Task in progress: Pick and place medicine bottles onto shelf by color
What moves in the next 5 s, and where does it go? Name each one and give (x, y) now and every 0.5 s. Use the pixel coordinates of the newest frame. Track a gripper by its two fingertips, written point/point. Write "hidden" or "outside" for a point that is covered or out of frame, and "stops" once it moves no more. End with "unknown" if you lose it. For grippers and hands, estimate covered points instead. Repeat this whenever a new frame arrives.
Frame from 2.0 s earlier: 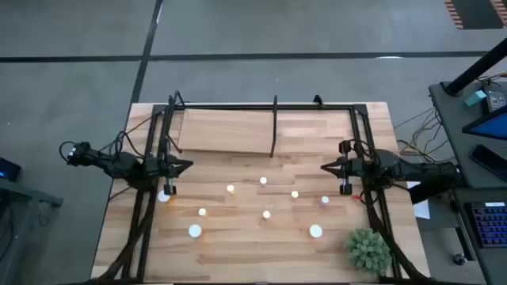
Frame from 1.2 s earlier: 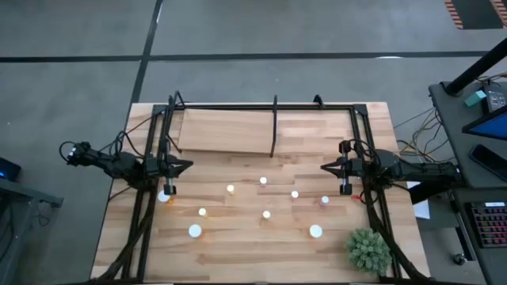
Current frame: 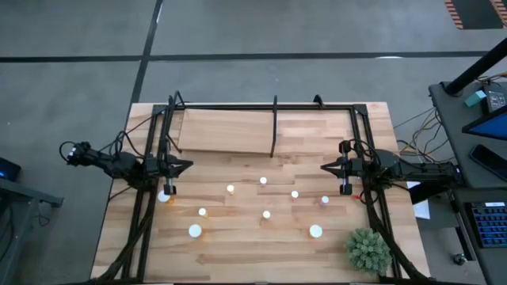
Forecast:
robot's left gripper: (196, 165)/(196, 165) (196, 165)/(196, 165) (196, 165)/(196, 165) (196, 165)/(196, 165) (185, 157)/(185, 157) (175, 146)/(175, 146) (177, 138)/(177, 138) (194, 133)/(194, 133) (242, 161)/(242, 161) (243, 195)/(243, 195) (236, 189)/(237, 194)
robot's right gripper: (319, 169)/(319, 169) (319, 169)/(319, 169) (319, 170)/(319, 170) (319, 169)/(319, 169) (323, 162)/(323, 162) (326, 159)/(326, 159) (328, 142)/(328, 142) (335, 138)/(335, 138) (341, 134)/(341, 134) (352, 130)/(352, 130) (350, 130)/(350, 130)

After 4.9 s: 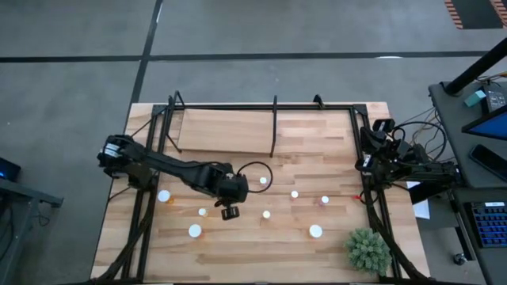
robot's left gripper: (236, 192)/(237, 195) (230, 182)/(232, 194) (231, 181)/(233, 192) (230, 184)/(231, 190) (227, 182)/(228, 187) (211, 147)/(214, 151) (196, 135)/(200, 138) (193, 136)/(197, 139) (192, 137)/(196, 140) (191, 136)/(197, 141) (189, 133)/(195, 138)

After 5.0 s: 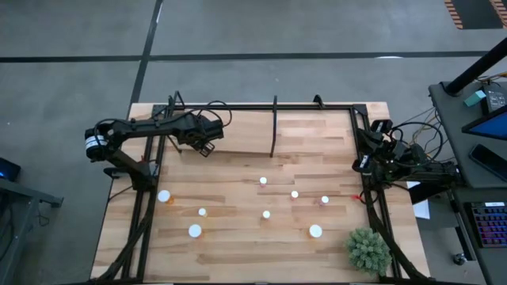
robot's left gripper: (189, 133)/(195, 138) (205, 139)/(211, 145) (214, 192)/(219, 197) (198, 230)/(203, 235) (189, 227)/(201, 239) (187, 225)/(198, 238) (191, 225)/(199, 235) (191, 231)/(197, 240) (226, 214)/(230, 224) (217, 151)/(222, 160) (207, 132)/(213, 140)

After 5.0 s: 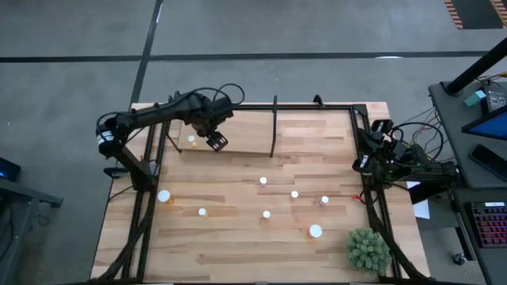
robot's left gripper: (207, 132)/(213, 140) (206, 135)/(212, 142) (204, 138)/(210, 145) (203, 134)/(210, 141) (205, 133)/(211, 140) (204, 135)/(211, 142) (203, 132)/(211, 142) (220, 132)/(228, 143) (239, 156)/(242, 174) (226, 156)/(229, 174) (209, 148)/(214, 167)
robot's right gripper: (348, 131)/(348, 131) (348, 131)/(348, 131) (349, 131)/(349, 131) (349, 131)/(349, 131) (349, 131)/(349, 131) (349, 131)/(349, 131) (349, 131)/(349, 131) (342, 141)/(342, 141) (316, 147)/(316, 147) (298, 171)/(298, 171) (277, 176)/(277, 176)

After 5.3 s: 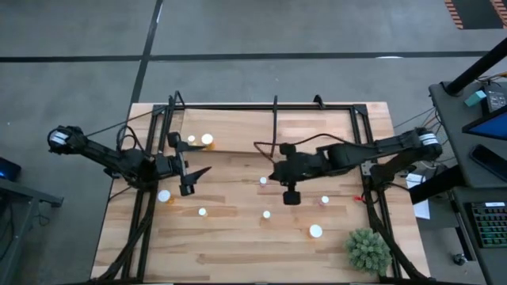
robot's left gripper: (207, 148)/(211, 166) (197, 145)/(201, 163) (194, 143)/(198, 161) stops
robot's right gripper: (269, 179)/(269, 179) (266, 181)/(266, 181) (264, 183)/(265, 176) (263, 186)/(263, 174) (260, 185)/(261, 174) (260, 184)/(261, 179) (244, 177)/(244, 172) (231, 152)/(231, 147) (235, 142)/(235, 137) stops

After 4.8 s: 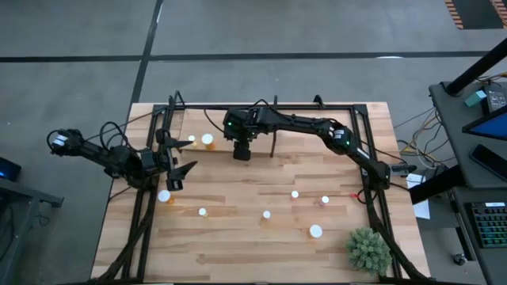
robot's right gripper: (235, 144)/(236, 138) (236, 144)/(237, 135) (259, 183)/(259, 173) (269, 202)/(269, 189) (268, 215)/(266, 202) (266, 220)/(264, 207) (265, 221)/(263, 208) (265, 221)/(263, 208) (264, 222)/(262, 209) (266, 221)/(264, 209) (263, 223)/(261, 214)

